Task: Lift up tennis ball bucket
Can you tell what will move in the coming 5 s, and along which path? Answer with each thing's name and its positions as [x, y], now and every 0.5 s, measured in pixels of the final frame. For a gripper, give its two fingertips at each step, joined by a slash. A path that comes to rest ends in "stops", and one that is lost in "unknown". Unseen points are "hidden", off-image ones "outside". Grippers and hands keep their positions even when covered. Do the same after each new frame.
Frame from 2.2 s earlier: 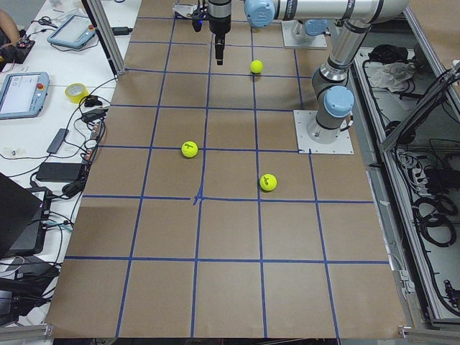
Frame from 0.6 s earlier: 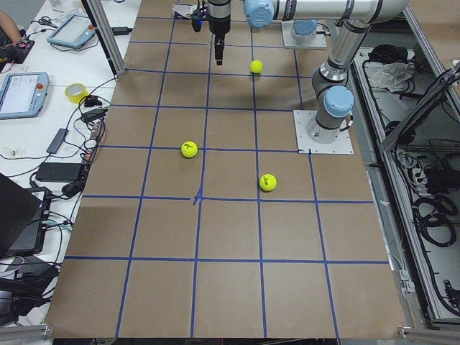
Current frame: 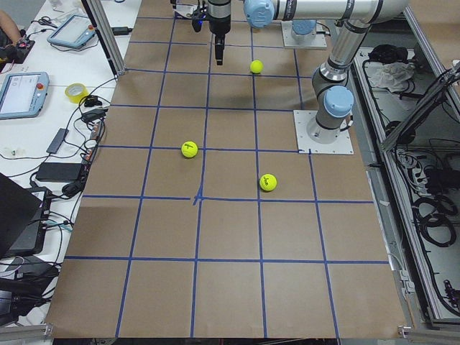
clear tennis ball can: [190, 12] [190, 12] [190, 12] [191, 13] [192, 14] [193, 24] [195, 41] [197, 58] [197, 65] [198, 68] [198, 70]
left gripper: [174, 7]/[177, 1] [175, 12]/[178, 4] [176, 16]/[179, 7] [178, 18]/[185, 9] [181, 19]/[190, 11] [184, 29]/[195, 23] [186, 45]/[200, 42] [188, 62]/[204, 61] [188, 69]/[207, 69] [182, 52]/[201, 52] [175, 31]/[195, 31]
right gripper: [219, 65]/[219, 58] [220, 65]/[220, 59] [220, 65]/[220, 59] [219, 66]/[219, 59] [218, 66]/[218, 60] [217, 67]/[217, 61] [217, 69]/[217, 62] [216, 71]/[216, 64] stops

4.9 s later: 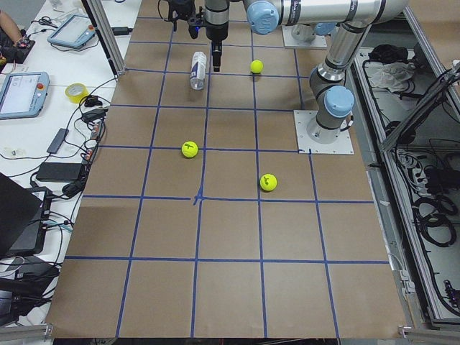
clear tennis ball can: [198, 70] [198, 70] [198, 70] [198, 70] [198, 70] [198, 70] [198, 69] [194, 69] [183, 69] [172, 70] [174, 71]
right gripper: [216, 71]/[216, 65] [206, 75]/[206, 68] [195, 79]/[196, 71] [195, 84]/[195, 77] [195, 87]/[195, 81] [196, 86]/[196, 82] [197, 85]/[198, 82] [195, 82]/[195, 79] [183, 73]/[183, 70] [172, 63]/[172, 61] [173, 61]/[173, 58]

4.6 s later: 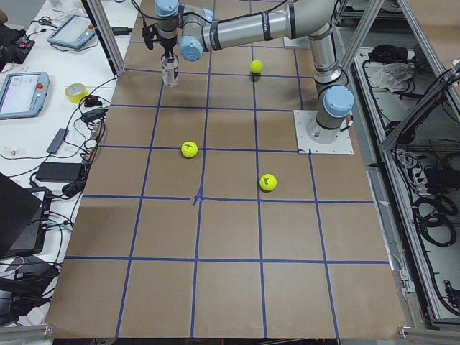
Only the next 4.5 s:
clear tennis ball can: [170, 70] [175, 71] [180, 73] stops
right gripper: [170, 62]/[170, 59] [174, 61]/[174, 58] [178, 60]/[178, 57] [178, 55]/[178, 52] [176, 50]/[176, 45] [178, 48]/[177, 42] [186, 54]/[185, 48] [194, 58]/[194, 52] [202, 59]/[201, 53] [209, 60]/[208, 53]

